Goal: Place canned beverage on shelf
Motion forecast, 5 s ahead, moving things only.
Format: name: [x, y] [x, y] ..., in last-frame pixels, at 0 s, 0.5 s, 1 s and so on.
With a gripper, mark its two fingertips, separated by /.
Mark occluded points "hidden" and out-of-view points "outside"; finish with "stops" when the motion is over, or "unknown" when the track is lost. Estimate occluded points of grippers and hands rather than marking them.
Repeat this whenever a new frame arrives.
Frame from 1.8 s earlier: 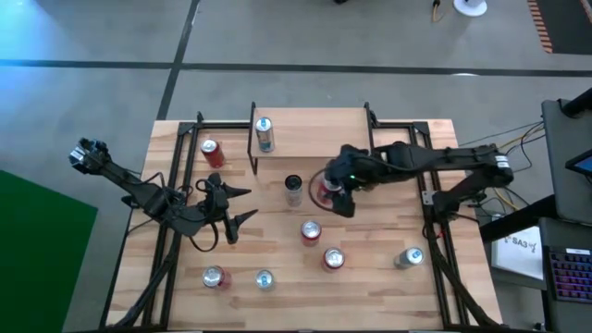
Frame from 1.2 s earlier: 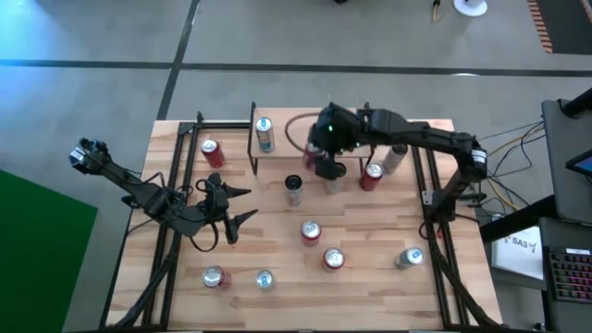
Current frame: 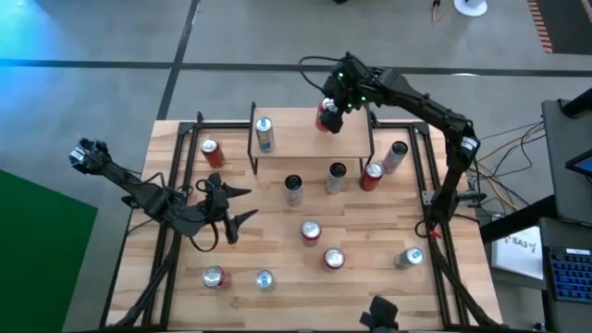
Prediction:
red soda can: [327, 115] [327, 105] [331, 100] [337, 97] [343, 97] [350, 97] [352, 95] [355, 93] [353, 95] stops
robot's right gripper: [322, 115]/[329, 102] [322, 106]/[330, 93] [325, 100]/[334, 88] [336, 99]/[347, 88] [339, 101]/[350, 90] [342, 96]/[354, 86] [344, 95]/[356, 84] [348, 91]/[361, 83] [346, 93]/[359, 85] [348, 94]/[361, 86] [349, 97]/[362, 89]

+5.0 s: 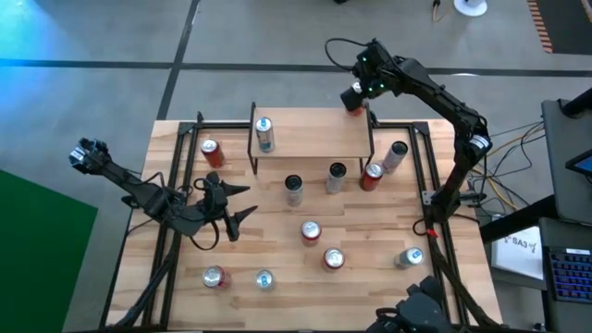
robot's right gripper: [349, 97]/[362, 89] [349, 98]/[362, 90] [349, 99]/[362, 90] [348, 99]/[361, 91] [347, 100]/[362, 90] [347, 100]/[362, 90] [347, 100]/[363, 89] [348, 95]/[364, 85] [355, 86]/[372, 76] [352, 125]/[365, 111] [359, 182]/[366, 163]

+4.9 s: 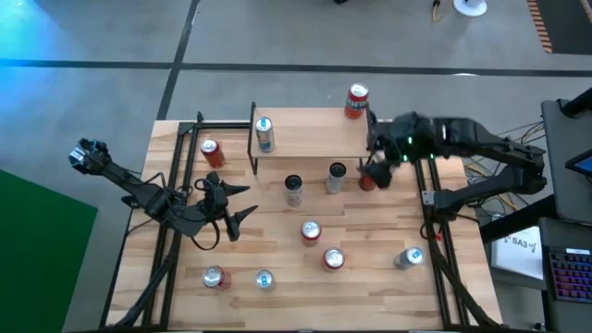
robot's left gripper: [250, 188]/[257, 205] [250, 188]/[257, 205] [263, 197]/[269, 215] [274, 202]/[280, 219] [281, 196]/[288, 213] [283, 188]/[290, 204] [285, 192]/[291, 209] [285, 191]/[291, 208] [282, 185]/[291, 201] [282, 184]/[292, 202] [285, 184]/[297, 206]
robot's right gripper: [357, 171]/[365, 153] [364, 208]/[370, 191] [358, 224]/[361, 206] [350, 231]/[351, 212] [348, 226]/[349, 207] [344, 222]/[345, 202] [345, 222]/[347, 203] [341, 217]/[344, 197] stops

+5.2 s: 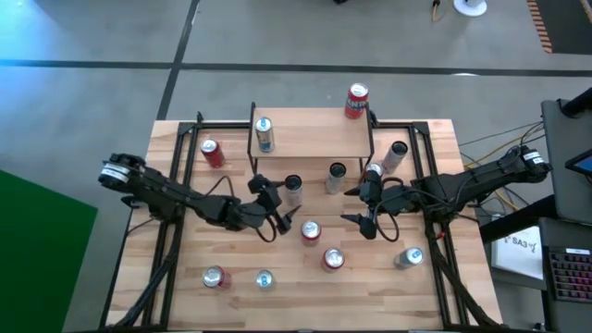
silver can with black top: [293, 190] [294, 190] [294, 190] [294, 191] [293, 191] [293, 193] [296, 197] [303, 196] [317, 201] [330, 202] [335, 204]
robot's left gripper: [287, 182]/[300, 204] [285, 177]/[300, 196] [285, 175]/[300, 193] [288, 174]/[303, 190] [290, 176]/[301, 188] [290, 177]/[301, 190] [293, 182]/[300, 199] [302, 181]/[306, 201] [318, 186]/[323, 206] [336, 187]/[341, 208] [341, 191]/[345, 213]
robot's right gripper: [340, 215]/[344, 195] [341, 216]/[343, 195] [341, 216]/[343, 195] [341, 216]/[343, 195] [341, 216]/[343, 195] [341, 216]/[343, 195] [337, 216]/[339, 196] [332, 212]/[333, 189] [333, 214]/[333, 191] [334, 218]/[332, 195] [335, 218]/[333, 201]

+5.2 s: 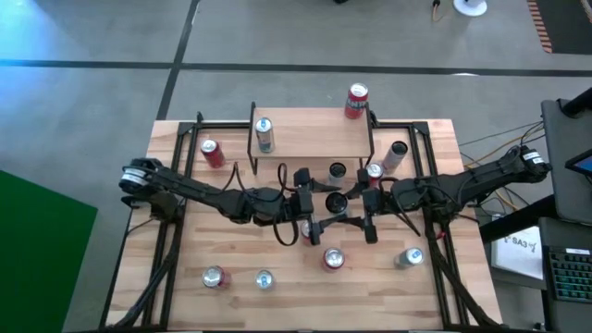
silver can with black top: [337, 205] [338, 201] [333, 189] [324, 167] [320, 146] [318, 137] [316, 132] stops
robot's left gripper: [341, 189]/[346, 213] [336, 184]/[341, 212] [313, 175]/[318, 204] [279, 164]/[285, 190] [267, 161]/[272, 186] [266, 158]/[273, 183] stops
robot's right gripper: [335, 218]/[333, 201] [334, 214]/[334, 198] [330, 200]/[332, 184] [310, 172]/[316, 159] [311, 145]/[321, 136] [311, 137]/[321, 128] [305, 132]/[316, 124] [312, 127]/[324, 121] [311, 129]/[323, 123] [308, 131]/[325, 122] [311, 132]/[329, 121]

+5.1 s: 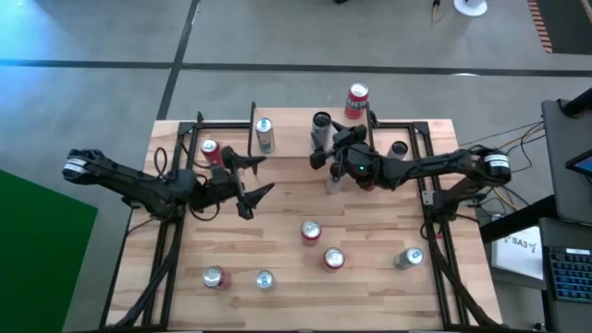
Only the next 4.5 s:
robot's right gripper: [312, 133]/[331, 122] [326, 143]/[339, 130] [332, 136]/[335, 132] [323, 118]/[323, 118] [317, 117]/[317, 117] [316, 113]/[316, 113] [318, 116]/[318, 116] [318, 118]/[318, 118] [315, 117]/[315, 117] [315, 110]/[315, 110]

